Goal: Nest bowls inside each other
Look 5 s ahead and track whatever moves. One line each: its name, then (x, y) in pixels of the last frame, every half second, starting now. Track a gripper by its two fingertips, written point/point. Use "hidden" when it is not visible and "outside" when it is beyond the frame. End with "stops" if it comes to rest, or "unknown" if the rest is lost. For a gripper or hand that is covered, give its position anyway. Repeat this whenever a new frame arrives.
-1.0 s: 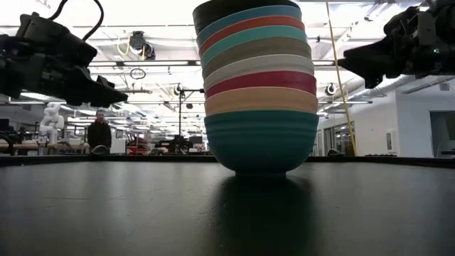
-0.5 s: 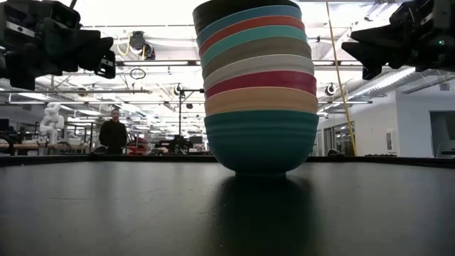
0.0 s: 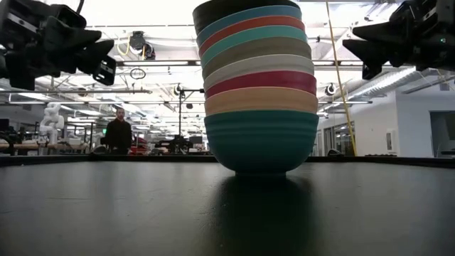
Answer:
left gripper: (114, 43)/(112, 73) (122, 92)/(112, 100) (113, 103)/(109, 95) (111, 97)/(107, 95) (115, 84)/(111, 83) (100, 43)/(97, 43) (80, 46)/(77, 45) (79, 63)/(76, 62) stops
right gripper: (342, 43)/(352, 30) (343, 75)/(353, 65) (342, 83)/(350, 73) (340, 80)/(349, 70) (339, 76)/(348, 66) (339, 76)/(348, 65) (339, 75)/(348, 65) (343, 82)/(353, 72) stops

